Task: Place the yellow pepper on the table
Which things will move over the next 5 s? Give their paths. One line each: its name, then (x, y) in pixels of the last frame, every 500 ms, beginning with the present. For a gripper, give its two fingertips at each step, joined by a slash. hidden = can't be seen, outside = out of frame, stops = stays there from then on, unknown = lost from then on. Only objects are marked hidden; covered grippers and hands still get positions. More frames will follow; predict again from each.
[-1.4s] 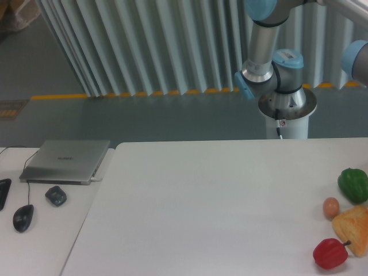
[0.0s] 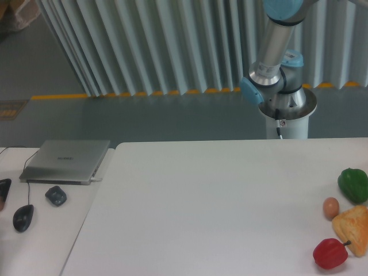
yellow bell pepper: hidden hidden hidden hidden hidden hidden hidden (306, 191) (296, 208) (297, 212) (298, 217)
gripper: outside outside outside outside outside outside outside/(367, 175) (309, 189)/(302, 184) (311, 206)/(288, 189) (362, 203)/(331, 184) outside

